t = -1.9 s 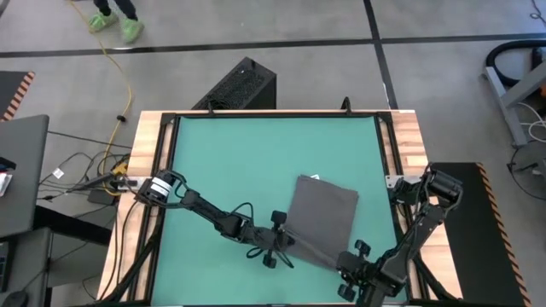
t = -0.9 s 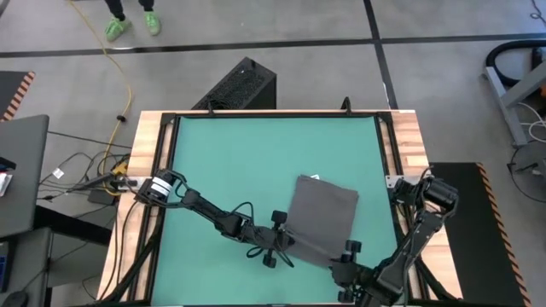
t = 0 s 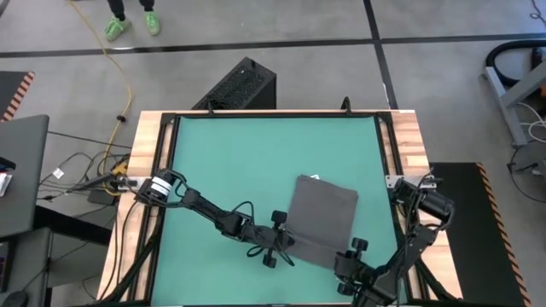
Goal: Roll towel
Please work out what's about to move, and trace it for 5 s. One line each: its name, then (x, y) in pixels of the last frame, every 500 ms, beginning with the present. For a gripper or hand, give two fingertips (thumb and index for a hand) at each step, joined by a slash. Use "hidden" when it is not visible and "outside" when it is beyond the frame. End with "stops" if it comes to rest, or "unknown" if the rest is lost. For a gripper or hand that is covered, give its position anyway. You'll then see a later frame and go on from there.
gray towel: (319, 223) (318, 223) (318, 223) (318, 223) (318, 222) (317, 220) (317, 220) (316, 220) (317, 219) (319, 226) (322, 235)
robot's left gripper: (294, 242)/(294, 242) (292, 243)/(292, 243) (290, 243)/(290, 243) (290, 243)/(290, 243) (289, 244)/(289, 244) (294, 249)/(294, 249) (282, 252)/(280, 254) (285, 248)/(278, 254) (289, 242)/(282, 248) (288, 232)/(286, 237) (282, 257)/(281, 257)
robot's right gripper: (339, 261)/(341, 254) (343, 269)/(344, 260) (343, 274)/(339, 259) (342, 270)/(338, 255) (342, 260)/(342, 248) (340, 257)/(340, 256) (341, 258)/(341, 256) (340, 258)/(341, 256) (341, 258)/(341, 257) (342, 260)/(342, 258) (339, 276)/(339, 274)

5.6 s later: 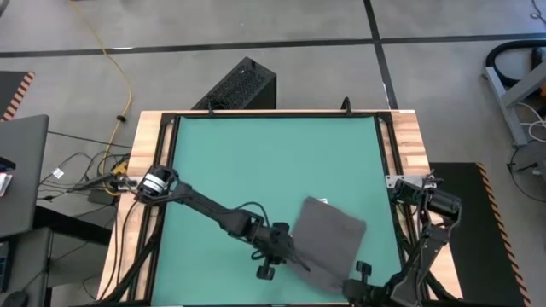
robot's left gripper: (287, 262)/(287, 263) (294, 262)/(294, 263) (292, 258)/(292, 259) (293, 250)/(292, 250) (291, 242)/(291, 244) (288, 246)/(284, 255) (299, 266)/(298, 267) (307, 258)/(307, 258) (306, 251)/(306, 251) stops
robot's right gripper: (341, 292)/(342, 291) (341, 294)/(342, 293) (347, 285)/(348, 284) (353, 281)/(354, 281) (355, 281)/(356, 280) (357, 282)/(358, 281) (356, 281)/(357, 281) (356, 282)/(357, 281) (356, 279)/(358, 276) (370, 279)/(372, 276) (363, 272)/(363, 272)

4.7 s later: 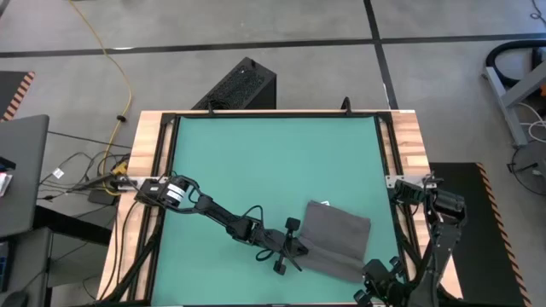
gray towel: (333, 241) (333, 241) (333, 241) (333, 241) (332, 241) (332, 241) (331, 239) (330, 238) (327, 239) (322, 240) (304, 235)
robot's left gripper: (305, 250)/(305, 250) (305, 250)/(305, 250) (305, 250)/(305, 250) (310, 251)/(310, 251) (311, 250)/(311, 250) (313, 243)/(313, 243) (317, 223)/(317, 223) (313, 214)/(313, 214) (311, 210)/(311, 210) (295, 214)/(295, 214) (270, 214)/(270, 214)
robot's right gripper: (366, 275)/(368, 272) (359, 269)/(360, 268) (363, 268)/(363, 267) (369, 266)/(370, 265) (362, 257)/(362, 257) (349, 257)/(350, 256) (344, 253)/(345, 252) (344, 254)/(345, 253) (342, 256)/(343, 255) (335, 256)/(335, 255) (319, 247)/(319, 246)

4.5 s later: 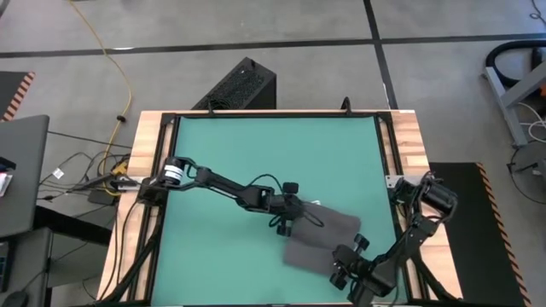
gray towel: (322, 240) (304, 235) (285, 230) (276, 226) (274, 224) stops
robot's left gripper: (295, 214)/(295, 214) (270, 214)/(270, 214) (259, 215)/(259, 215) (248, 209)/(248, 209) (262, 245)/(262, 245) (259, 240)/(259, 240) (259, 235)/(259, 235) (254, 236)/(254, 236) (253, 236)/(253, 236) (253, 236)/(253, 236) (255, 240)/(255, 240)
robot's right gripper: (335, 256)/(335, 255) (319, 247)/(319, 246) (297, 235)/(297, 234) (292, 232)/(292, 231) (290, 230)/(290, 229) (289, 228)/(289, 228) (288, 232)/(289, 230) (312, 250)/(305, 239) (303, 257)/(296, 247) (302, 247)/(296, 236) (298, 238)/(298, 237)

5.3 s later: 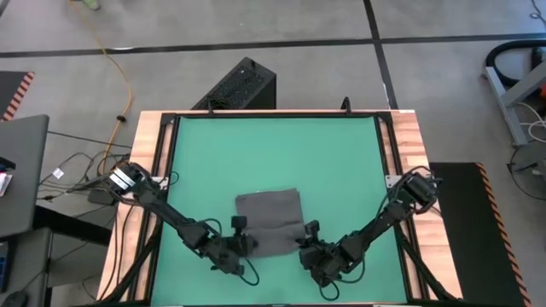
gray towel: (270, 223) (274, 228) (274, 230) (273, 232) (267, 229) (266, 227) (261, 225) (255, 223) (257, 220) (261, 219) (265, 220)
passerby's hand: outside outside outside outside outside outside outside (383, 53)/(378, 60) (409, 87)/(402, 90) (465, 150)/(457, 152) (527, 241)/(519, 240)
robot's left gripper: (258, 245)/(258, 245) (264, 233)/(264, 233) (266, 246)/(266, 246) (264, 253)/(264, 253) (262, 256)/(262, 256) (263, 257)/(263, 257) (263, 257)/(263, 257) (264, 256)/(264, 256) (265, 228)/(265, 228) (270, 217)/(270, 217) (273, 217)/(273, 217)
robot's right gripper: (297, 243)/(297, 242) (296, 254)/(296, 253) (295, 258)/(295, 257) (299, 243)/(299, 242) (295, 228)/(296, 227) (294, 220)/(295, 219) (287, 208)/(287, 207) (280, 205)/(281, 204) stops

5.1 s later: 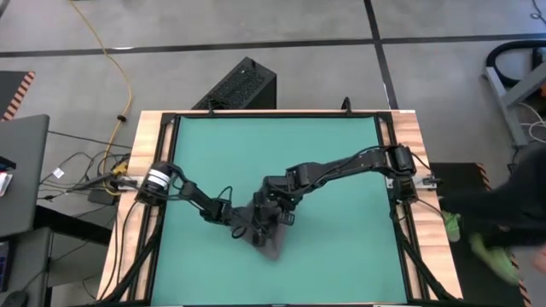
gray towel: (266, 221) (271, 221) (270, 223) (270, 224) (269, 224) (269, 225) (269, 225) (270, 226) (271, 227) (272, 229) (275, 232)
robot's left gripper: (277, 220)/(277, 220) (281, 228)/(281, 228) (277, 236)/(277, 236) (260, 221)/(260, 221) (268, 233)/(268, 233) (271, 247)/(271, 247) (265, 251)/(265, 251) (267, 253)/(267, 253) (265, 254)/(265, 254) stops
robot's right gripper: (281, 206)/(282, 205) (284, 202)/(284, 200) (284, 204)/(285, 201) (282, 207)/(282, 204) (282, 208)/(282, 205) (282, 208)/(283, 205) (282, 208)/(283, 204) (283, 210)/(284, 202) (285, 203)/(285, 193) (285, 202)/(284, 199) (282, 205)/(282, 205)

